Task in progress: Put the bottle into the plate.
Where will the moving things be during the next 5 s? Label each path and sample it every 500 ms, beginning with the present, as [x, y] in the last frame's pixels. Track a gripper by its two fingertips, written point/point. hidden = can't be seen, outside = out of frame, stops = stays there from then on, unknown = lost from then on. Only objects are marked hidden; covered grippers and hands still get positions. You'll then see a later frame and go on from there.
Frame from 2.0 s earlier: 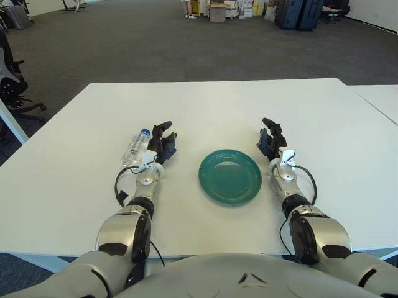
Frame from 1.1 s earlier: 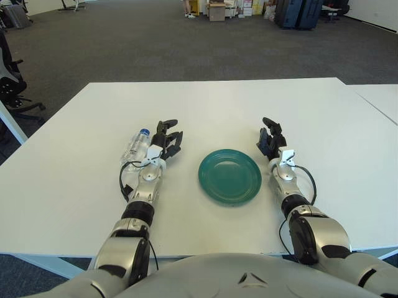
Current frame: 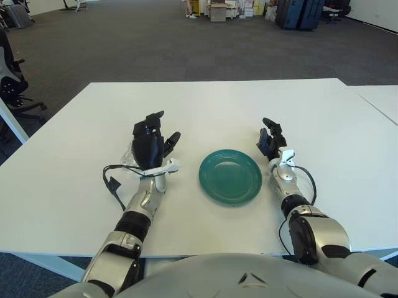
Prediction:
clear plastic bottle with blue cap: [136, 151] [136, 151] [134, 151] [128, 150] [125, 149] [126, 148] [127, 148] [132, 147] [141, 144] [153, 141] [180, 142]
left gripper: [179, 133]/[163, 112] [171, 134]/[151, 106] [162, 134]/[137, 104] [155, 134]/[128, 106] [150, 137]/[121, 115] [150, 138]/[125, 119] [150, 139]/[129, 121] [155, 139]/[137, 123] [163, 137]/[150, 122] [177, 137]/[167, 122] [203, 145]/[199, 126]

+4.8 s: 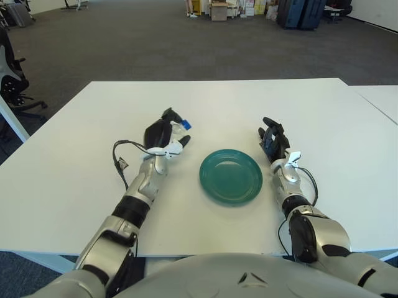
clear plastic bottle with blue cap: [164, 139] [203, 145] [221, 159] [229, 167] [231, 170] stops
round green plate: [230, 176] [230, 176] [236, 176] [239, 176] [236, 176] [233, 176] stops
left gripper: [189, 137]/[182, 120] [225, 157]/[226, 135] [238, 176]/[244, 153] [242, 186]/[252, 165] [242, 184]/[252, 161] [241, 180]/[251, 155] [242, 181]/[258, 147] [236, 163]/[249, 132] [216, 127]/[220, 109] [183, 123]/[186, 110] [169, 127]/[174, 117]
right gripper: [270, 129]/[264, 119] [268, 128]/[262, 118] [270, 128]/[264, 118] [272, 127]/[266, 117] [272, 126]/[265, 117] [272, 124]/[264, 117] [266, 126]/[262, 118] [259, 129]/[257, 118] [260, 129]/[257, 118] [264, 129]/[260, 118] [266, 129]/[260, 119]

